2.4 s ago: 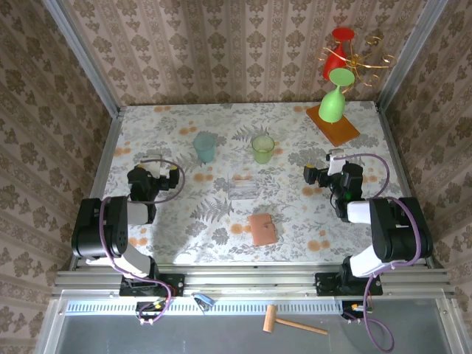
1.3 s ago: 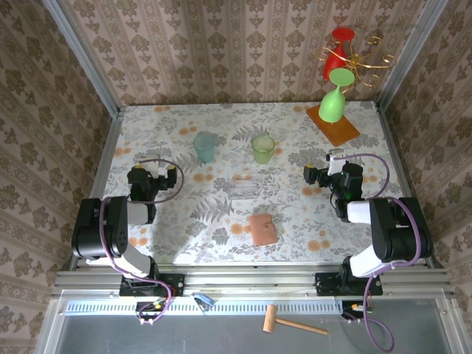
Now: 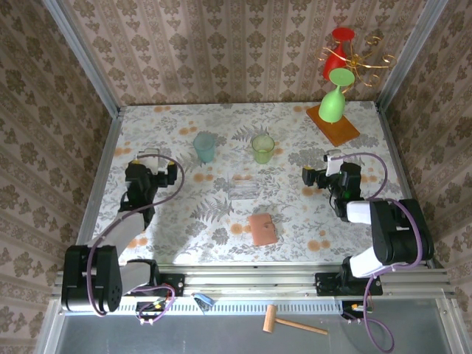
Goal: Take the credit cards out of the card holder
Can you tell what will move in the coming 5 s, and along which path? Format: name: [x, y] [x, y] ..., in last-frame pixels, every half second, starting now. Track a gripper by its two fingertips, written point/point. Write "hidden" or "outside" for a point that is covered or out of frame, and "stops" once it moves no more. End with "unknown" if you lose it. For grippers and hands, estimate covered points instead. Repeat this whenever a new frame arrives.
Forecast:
tan leather card holder: [263, 229] [263, 229] [263, 229] [262, 229] [260, 229] [257, 229] [242, 232] stops
robot's left gripper: [143, 160]/[170, 162] [156, 164]/[182, 165] [186, 178]/[209, 178] [219, 201]/[239, 200] [239, 217]/[250, 215] [243, 220]/[251, 217] [228, 219]/[236, 217] [214, 217]/[220, 213] [213, 219]/[218, 216] stops
robot's right gripper: [306, 166]/[330, 162] [299, 165]/[323, 159] [284, 184]/[305, 179] [276, 204]/[292, 205] [269, 226]/[280, 228] [262, 228]/[271, 230] [247, 232]/[255, 233] [243, 229]/[251, 227] [243, 236]/[246, 226] [246, 234]/[244, 222] [242, 233]/[240, 220]

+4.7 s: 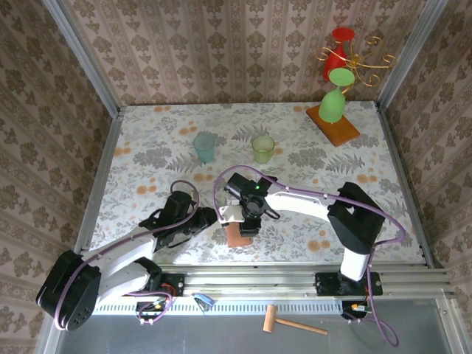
robot's left gripper: [212, 219]/[217, 216] [209, 218]/[214, 214] [210, 218]/[215, 215] [222, 218]/[225, 215] [228, 217]/[229, 215] [227, 221]/[228, 220] [221, 214]/[223, 211] [206, 211]/[212, 206] [199, 210]/[205, 205] stops
robot's right gripper: [244, 232]/[242, 220] [242, 234]/[240, 222] [239, 230]/[238, 224] [238, 228]/[238, 226] [237, 227]/[237, 227] [236, 226]/[236, 226] [234, 222]/[239, 210] [238, 219]/[248, 215] [231, 222]/[246, 220] [236, 225]/[249, 224] [243, 224]/[251, 223]

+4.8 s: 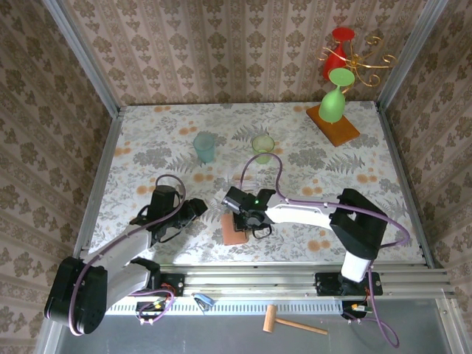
tan leather card holder: [234, 229] [234, 229] [236, 227] [239, 223] [240, 222] [237, 223] [241, 224] [245, 224] [249, 224] stops
red VIP credit card: hidden hidden hidden hidden [234, 222] [230, 223] [236, 224] [240, 224] [243, 224] stops
robot's left gripper: [201, 212]/[207, 207] [202, 211]/[207, 206] [203, 213]/[209, 208] [205, 210]/[210, 205] [205, 209]/[211, 204] [210, 208]/[215, 204] [230, 209]/[234, 207] [244, 209]/[247, 207] [257, 216]/[260, 215] [261, 220]/[263, 219] [260, 221]/[262, 220]
robot's right gripper: [240, 225]/[251, 224] [247, 226]/[252, 225] [250, 222]/[250, 222] [250, 215]/[250, 215] [244, 211]/[244, 211] [238, 211]/[238, 211] [244, 212]/[244, 212] [267, 217]/[267, 217] [281, 221]/[281, 221] [279, 222]/[279, 222] [276, 215]/[283, 215]

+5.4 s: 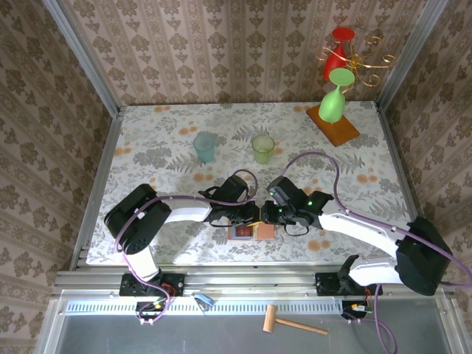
tan leather card holder: [251, 226] [251, 226] [251, 226] [248, 226] [244, 226] [240, 226] stops
red VIP credit card: [244, 225] [244, 225] [244, 224] [242, 224] [238, 225] [235, 225] stops
robot's left gripper: [260, 221]/[262, 220] [258, 216]/[261, 215] [238, 219]/[241, 218] [230, 220]/[232, 219] [225, 218]/[227, 217] [226, 220]/[229, 219] [228, 221]/[231, 220] [228, 223]/[230, 222] stops
robot's right gripper: [264, 215]/[267, 215] [267, 220]/[269, 220] [266, 224]/[268, 224] [260, 224]/[262, 224] [253, 226]/[255, 226] [251, 226]/[253, 226] [249, 225]/[251, 225] [250, 223]/[252, 223] [243, 222]/[246, 222] [235, 221]/[238, 221] [234, 221]/[238, 222]

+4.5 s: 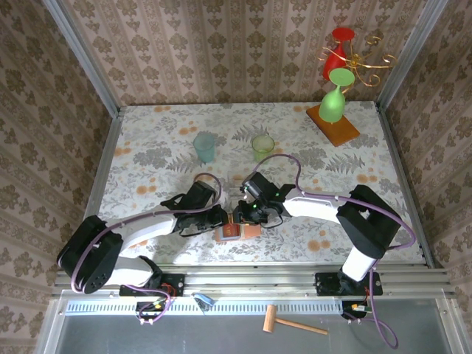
red VIP credit card: [231, 225] [231, 225] [232, 225] [233, 225] [234, 224] [235, 224] [235, 224] [235, 225] [235, 225] [234, 225] [242, 223]
robot's right gripper: [235, 221]/[238, 221] [234, 221]/[238, 222] [234, 223]/[238, 224] [235, 223]/[241, 224] [237, 217]/[242, 218] [241, 218]/[247, 219] [241, 220]/[246, 221] [239, 220]/[242, 222] [239, 221]/[242, 222] [240, 221]/[241, 222] [248, 218]/[248, 219]

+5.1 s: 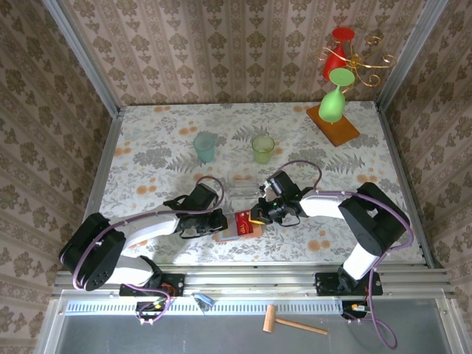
red VIP credit card: [244, 223] [248, 223] [244, 223] [246, 220] [248, 217] [249, 215] [248, 203] [248, 191] [246, 182] [244, 182] [244, 189]
robot's left gripper: [224, 227]/[226, 226] [224, 227]/[226, 226] [223, 227]/[226, 226] [220, 226]/[223, 225] [218, 224]/[221, 223] [214, 219]/[217, 218] [210, 215]/[213, 214] [207, 214]/[210, 213] [205, 214]/[208, 212] stops
robot's right gripper: [250, 219]/[251, 219] [254, 219]/[254, 219] [247, 219]/[249, 219] [248, 221]/[249, 222] [249, 224]/[250, 224] [252, 212]/[253, 212] [251, 195]/[251, 195] [249, 186]/[249, 186] [247, 178]/[247, 178] [246, 179]/[246, 179] [245, 186]/[245, 186]

